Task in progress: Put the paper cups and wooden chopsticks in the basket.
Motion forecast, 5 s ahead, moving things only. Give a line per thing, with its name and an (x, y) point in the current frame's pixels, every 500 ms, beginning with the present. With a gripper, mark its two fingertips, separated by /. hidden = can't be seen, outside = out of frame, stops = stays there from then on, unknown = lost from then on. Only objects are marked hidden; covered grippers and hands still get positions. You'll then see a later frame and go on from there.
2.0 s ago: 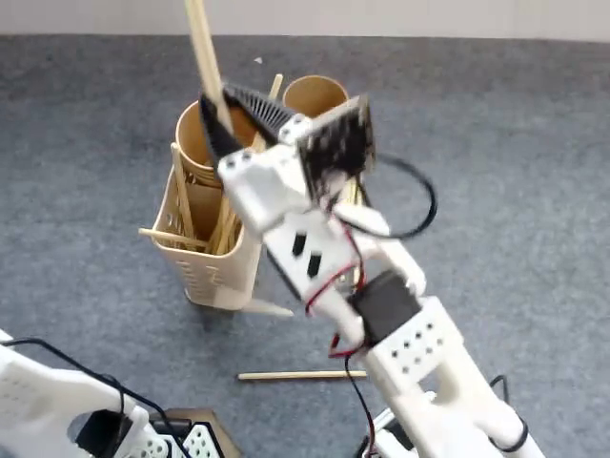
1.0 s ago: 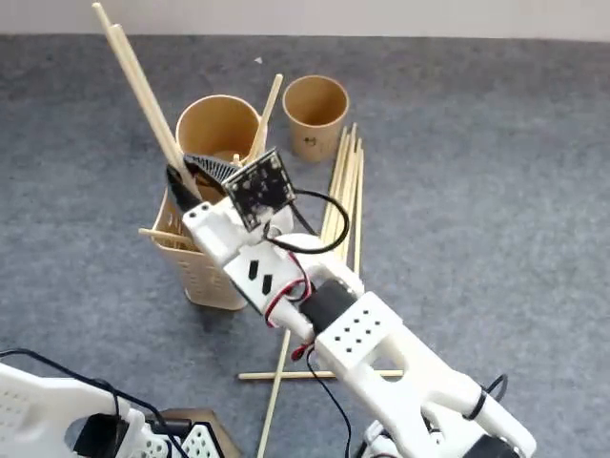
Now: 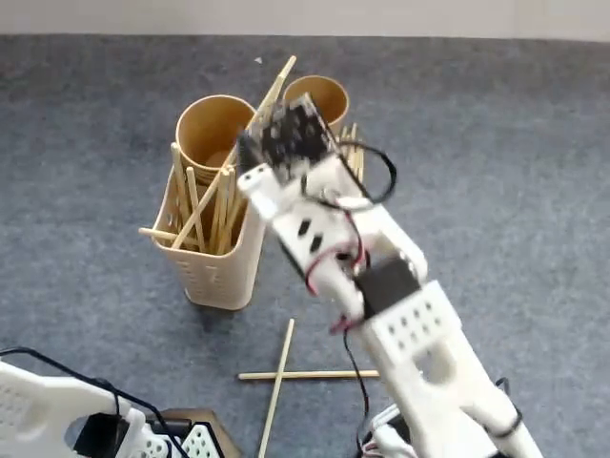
stack of paper cups: (220, 153) (217, 151) (214, 150) (216, 150) (219, 151) (214, 164) (238, 156) stops
wooden chopstick: (234, 153) (225, 147) (217, 142) (222, 152) (230, 164) (221, 192) (234, 210) stops
wooden chopstick: (219, 221) (215, 219) (211, 216) (214, 217) (218, 219) (207, 237) (204, 219) stops
right gripper: (240, 133)/(272, 114) (235, 118)/(266, 107) (231, 104)/(260, 100) (235, 103)/(265, 99) (243, 106)/(272, 101) (220, 142)/(252, 125) (285, 138)/(319, 114) (280, 142)/(318, 129) (334, 186)/(370, 175) (310, 284)/(335, 267) (303, 359)/(318, 339)

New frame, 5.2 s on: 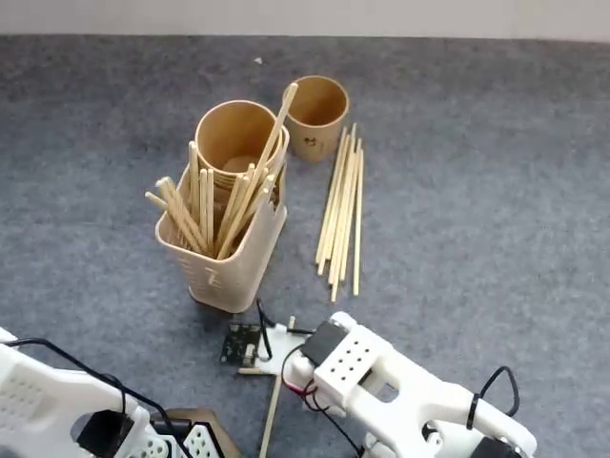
wooden chopstick: (205, 219) (192, 228) (191, 229) (191, 229) (191, 229) (186, 235) (182, 240) stops
wooden chopstick: (329, 372) (329, 372) hidden (333, 148) (195, 110) (193, 182) (189, 222) stops
right gripper: (300, 384)/(313, 363) (309, 377)/(314, 367) (345, 297)/(355, 292) (330, 164)/(341, 160) (186, 108)/(199, 101) (192, 159)/(218, 141) (247, 171)/(299, 136) (329, 221)/(374, 201) (315, 281)/(353, 258) (301, 342)/(332, 316) (289, 379)/(314, 352)

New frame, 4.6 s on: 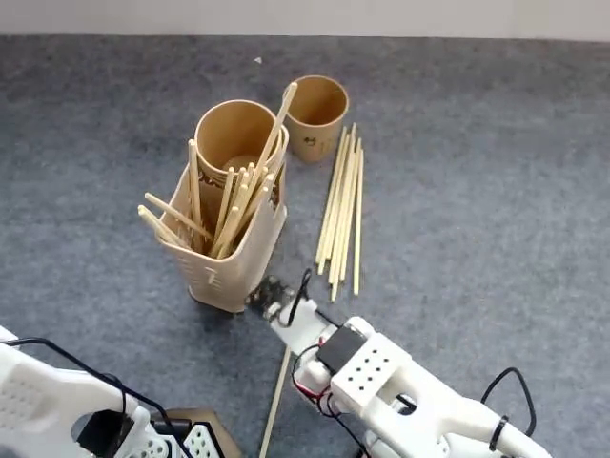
wooden chopstick: (274, 406) (275, 406) (276, 406) (278, 409) (288, 420) (275, 346) (281, 349) (286, 351) (300, 364) (316, 380) (276, 347)
right gripper: (297, 358)/(327, 331) (285, 387)/(309, 360) (274, 416)/(292, 389) (265, 438)/(277, 414) (269, 436)/(276, 423) (246, 318)/(261, 293) (254, 350)/(272, 324) (262, 383)/(283, 355) (262, 388)/(276, 368) (260, 387)/(265, 376) (212, 274)/(217, 265)

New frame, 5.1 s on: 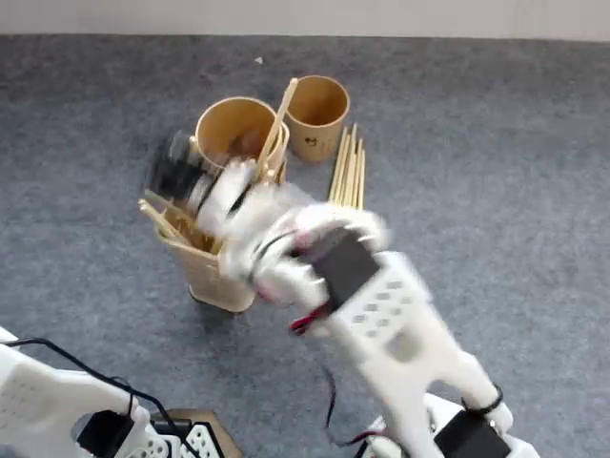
wooden chopstick: hidden (175, 76) (191, 124) (206, 172) (221, 219) (190, 235) stops
wooden chopstick: (359, 222) (359, 222) hidden hidden hidden hidden (359, 222) (360, 223) (336, 203) (270, 151) (205, 100)
left gripper: outside outside outside outside (132, 179)/(140, 174) (96, 194)/(104, 189) (30, 216)/(38, 211) outside outside outside outside
right gripper: (197, 212)/(205, 203) (158, 67)/(173, 57) (184, 109)/(209, 92) (209, 152)/(245, 127) (234, 195)/(281, 162) (327, 221)/(369, 206) (343, 233)/(372, 226) (352, 222)/(369, 219) (331, 205)/(342, 202) (268, 172)/(280, 167) (205, 138)/(219, 132)

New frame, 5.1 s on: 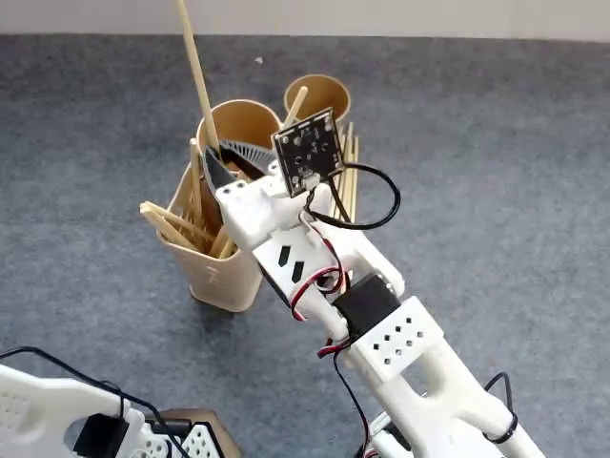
wooden chopstick: (207, 110) (210, 151) (198, 153) (204, 153) (210, 152) (193, 212) (185, 232) stops
wooden chopstick: (347, 228) (347, 228) (347, 228) (347, 228) (347, 228) (347, 228) (347, 228) (348, 228) (349, 228) (356, 229) (359, 229)
left gripper: outside outside outside outside (185, 76)/(195, 74) (199, 52)/(211, 50) outside outside (113, 239)/(121, 235) stops
right gripper: (207, 148)/(220, 141) (226, 159)/(256, 143) (284, 140)/(327, 119) (305, 208)/(344, 189) (327, 275)/(362, 260) (309, 286)/(345, 269) (338, 276)/(375, 262) (344, 259)/(377, 246) (339, 239)/(370, 229) (350, 230)/(374, 224) (356, 228)/(376, 223)

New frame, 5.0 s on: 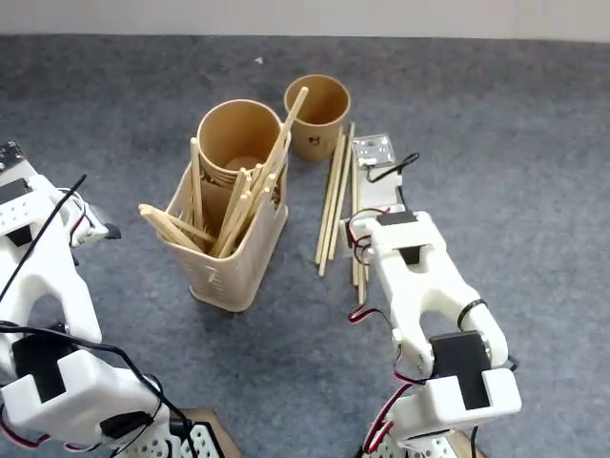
wooden chopstick: (359, 229) (363, 228) (366, 229) (292, 123) (224, 99) (185, 162) (183, 231) stops
wooden chopstick: (364, 210) (366, 210) (370, 212) (294, 132) (226, 118) (197, 160) (218, 204) (229, 216) stops
left gripper: (113, 239)/(121, 235) (113, 239)/(121, 236) (113, 239)/(121, 235) (103, 240)/(109, 236) stops
right gripper: (356, 228)/(376, 223) (359, 224)/(372, 221) (361, 217)/(374, 214) (284, 130)/(303, 122) (221, 128)/(241, 120) (189, 160)/(213, 146) (234, 172)/(270, 150) (316, 216)/(353, 201) (337, 239)/(367, 229) (324, 212)/(352, 204) (326, 212)/(351, 205)

